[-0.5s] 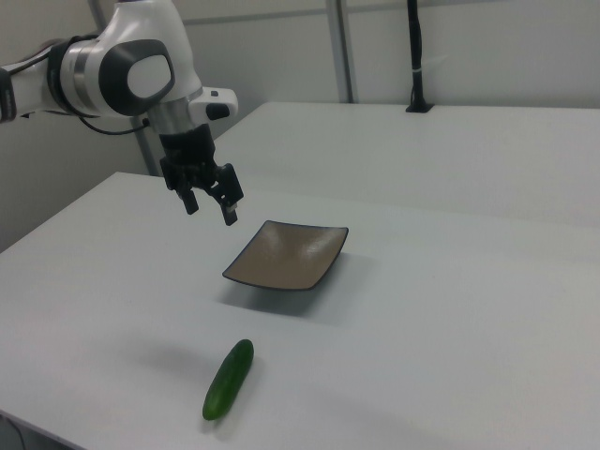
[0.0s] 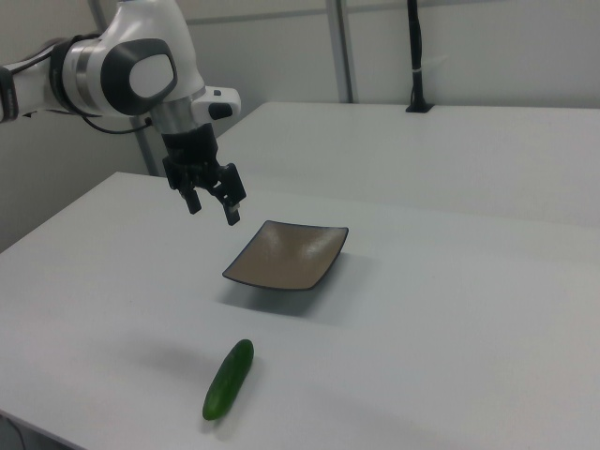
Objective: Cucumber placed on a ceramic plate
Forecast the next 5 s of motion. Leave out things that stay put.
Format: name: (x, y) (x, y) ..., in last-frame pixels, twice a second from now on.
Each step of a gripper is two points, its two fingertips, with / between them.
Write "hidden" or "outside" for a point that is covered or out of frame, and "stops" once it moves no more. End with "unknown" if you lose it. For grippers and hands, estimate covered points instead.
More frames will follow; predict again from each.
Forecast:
green cucumber: (228, 380) (228, 380) (228, 380) (228, 380) (228, 380) (228, 376) (228, 356) (228, 336) (229, 299) (238, 255) (261, 247)
gripper: (234, 223)/(198, 213) (230, 237)/(194, 227) (226, 295)/(188, 286) (226, 317)/(188, 309) (224, 349)/(185, 341) (249, 375)/(209, 367) (241, 382)/(219, 377) (241, 364)/(224, 360) (237, 287)/(221, 281) (249, 254)/(234, 247) (273, 249)/(262, 240)

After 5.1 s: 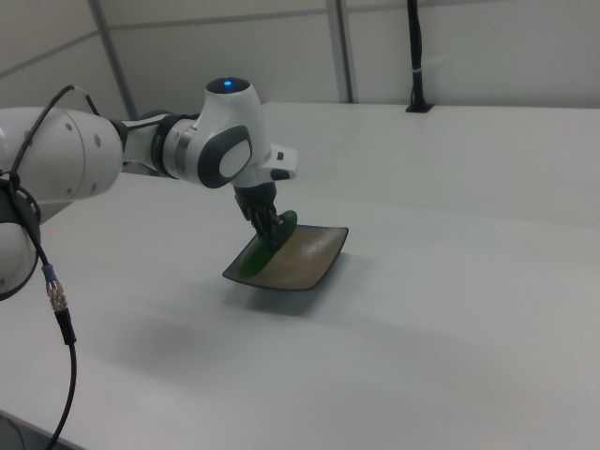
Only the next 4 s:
green cucumber: (268, 245) (273, 249) (278, 254) (282, 259) stops
gripper: (276, 250)/(264, 241) (282, 248)/(255, 230) (270, 240)/(243, 223) (244, 215)/(211, 200) (236, 224)/(202, 212) (235, 226)/(200, 215) (234, 223)/(199, 212) (234, 222)/(199, 211) (232, 215)/(197, 204)

